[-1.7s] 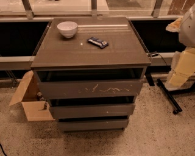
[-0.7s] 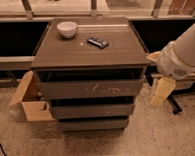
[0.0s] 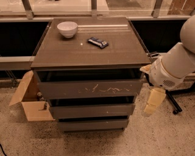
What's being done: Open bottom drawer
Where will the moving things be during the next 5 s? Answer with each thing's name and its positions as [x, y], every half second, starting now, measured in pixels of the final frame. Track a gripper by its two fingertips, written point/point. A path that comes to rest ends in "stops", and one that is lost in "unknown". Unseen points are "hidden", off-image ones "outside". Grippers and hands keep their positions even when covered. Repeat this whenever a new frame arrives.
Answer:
robot gripper with yellow fingers: [140, 69]/[146, 115] [128, 82]/[135, 126] [118, 97]/[126, 138] [111, 109]/[118, 149] [108, 115]/[115, 153] [107, 119]/[115, 153] [106, 121]/[114, 153] [105, 123]/[113, 152] [109, 123]/[115, 151] [113, 122]/[117, 149] [114, 119]/[118, 144]

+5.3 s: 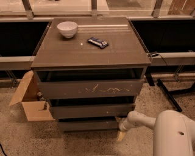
grey drawer: [93, 124] [93, 124] [93, 124] [93, 127] [93, 129] stops
robot gripper with yellow fingers: [115, 117]/[118, 141] [116, 117]/[117, 137] [115, 118]/[114, 131] [111, 126]/[111, 131] [105, 134]/[105, 137] [104, 135]/[105, 137] [105, 134]/[105, 137] [108, 125]/[112, 147] [110, 124]/[114, 150] [111, 127]/[114, 149] [111, 130]/[112, 146]

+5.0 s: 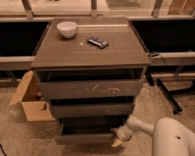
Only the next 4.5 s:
grey drawer: [93, 130] [93, 132] [93, 133] [93, 133] [93, 133] stops
robot gripper with yellow fingers: [111, 130]/[112, 146] [110, 135]/[111, 145] [110, 136]/[110, 145] [110, 137]/[110, 146] [109, 137]/[110, 146] [108, 137]/[111, 149] [107, 135]/[114, 155] [107, 136]/[114, 155] [108, 135]/[116, 155] [108, 135]/[116, 155]

